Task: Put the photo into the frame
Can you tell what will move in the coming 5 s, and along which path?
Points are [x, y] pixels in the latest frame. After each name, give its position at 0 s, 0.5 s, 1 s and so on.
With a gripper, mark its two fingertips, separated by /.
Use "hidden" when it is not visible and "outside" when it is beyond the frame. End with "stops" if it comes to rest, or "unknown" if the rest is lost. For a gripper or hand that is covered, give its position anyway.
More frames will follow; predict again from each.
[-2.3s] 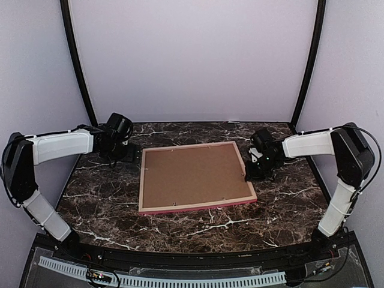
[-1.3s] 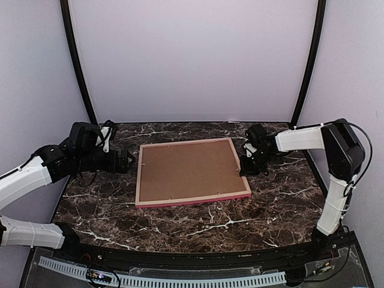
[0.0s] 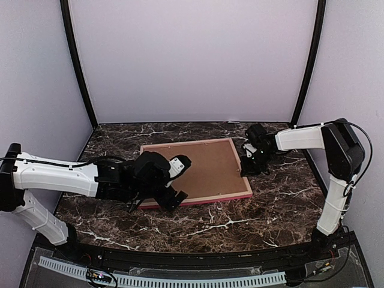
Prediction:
pink picture frame with photo: [190, 169] [190, 171] [191, 173] [191, 175] [187, 172] [179, 162] [160, 156] [155, 154] [166, 158] [175, 160] [180, 161]
robot's left gripper: [168, 175]/[186, 195] [194, 187]/[204, 212] [182, 194]/[190, 219] [174, 198]/[180, 214] [172, 197]/[175, 206] [169, 175]/[172, 183] [150, 146]/[154, 153] [137, 132]/[140, 137] [147, 135]/[149, 140] [157, 133]/[158, 139] [160, 134]/[161, 139]
robot's right gripper: [242, 175]/[245, 175] [243, 176]/[246, 176] [245, 176]/[249, 177] [245, 177]/[248, 177] [239, 163]/[248, 163] [241, 131]/[252, 133] [239, 118]/[251, 120] [228, 115]/[242, 116] [212, 106]/[225, 93] [205, 127]/[211, 108] [204, 135]/[206, 124]

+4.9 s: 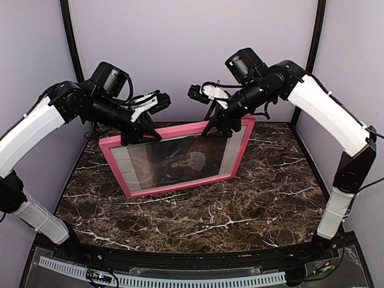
pink picture frame with photo: [180, 161] [181, 160] [190, 151] [200, 138] [201, 137] [198, 147] [196, 157] [196, 165] [197, 171] stops
robot's left gripper: [160, 133]/[161, 139] [160, 134]/[161, 140] [150, 110]/[158, 132] [115, 86]/[136, 105] [123, 123]/[144, 138] [127, 135]/[147, 148] [130, 136]/[150, 149] [130, 141]/[150, 154] [129, 146]/[149, 158] [120, 149]/[141, 159] [101, 150]/[126, 154]
robot's right gripper: [203, 137]/[206, 122] [205, 136]/[206, 129] [205, 132]/[206, 127] [212, 110]/[215, 107] [222, 107]/[226, 109] [229, 126]/[232, 129] [231, 155]/[234, 160] [231, 167]/[235, 174] [231, 177]/[238, 184] [236, 175]/[249, 181] [242, 172]/[263, 173]

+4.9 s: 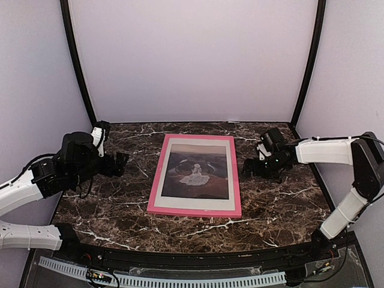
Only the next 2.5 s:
robot's left gripper: [104, 150]/[128, 155] [88, 153]/[113, 153] [88, 151]/[112, 150] [94, 148]/[117, 148] [90, 130]/[114, 132] [92, 131]/[115, 134]
robot's right gripper: [242, 174]/[262, 176] [246, 158]/[267, 155] [256, 137]/[278, 134] [261, 138]/[284, 136] [272, 131]/[295, 132] [274, 147]/[297, 147]

